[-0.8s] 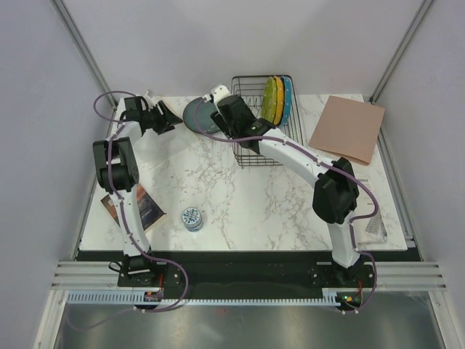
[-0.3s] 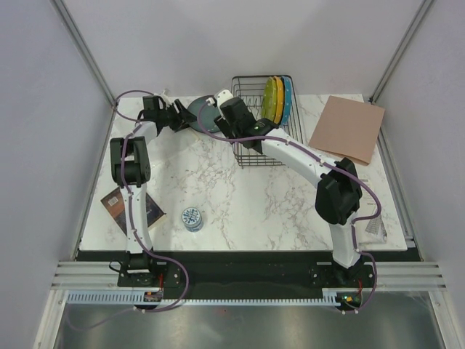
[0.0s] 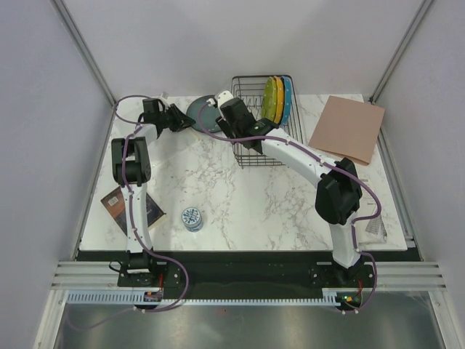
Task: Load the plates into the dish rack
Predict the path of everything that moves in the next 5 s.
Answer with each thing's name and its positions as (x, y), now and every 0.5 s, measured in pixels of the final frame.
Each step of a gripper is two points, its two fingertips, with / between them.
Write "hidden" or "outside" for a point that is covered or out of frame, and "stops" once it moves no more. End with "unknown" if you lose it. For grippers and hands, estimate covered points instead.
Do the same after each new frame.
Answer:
dark teal plate: (206, 114) (200, 112) (200, 114) (205, 118) (207, 121) (218, 108) (233, 63) (251, 74) (260, 92) (260, 97) (260, 99)
robot's left gripper: (194, 123)/(196, 122) (191, 122)/(191, 122) (176, 114)/(176, 114) (182, 121)/(182, 121) (182, 122)/(182, 122) (164, 130)/(174, 124) (161, 134)/(172, 127) (163, 136)/(174, 130) stops
robot's right gripper: (235, 132)/(245, 125) (230, 133)/(247, 119) (231, 105)/(246, 94) (225, 119)/(234, 115) (225, 120)/(225, 120) (236, 112)/(236, 112) (257, 63)/(257, 63) (268, 76)/(268, 76) (270, 86)/(270, 86) (266, 95)/(266, 95) (263, 95)/(268, 94)

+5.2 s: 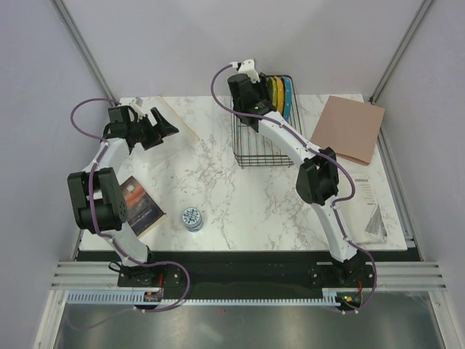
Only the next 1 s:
robot's left gripper: (163, 140)/(177, 130) (165, 124)/(180, 117) (182, 108)/(201, 115)
robot's right gripper: (259, 93)/(271, 91) (283, 68)/(310, 67) (327, 119)/(352, 119)

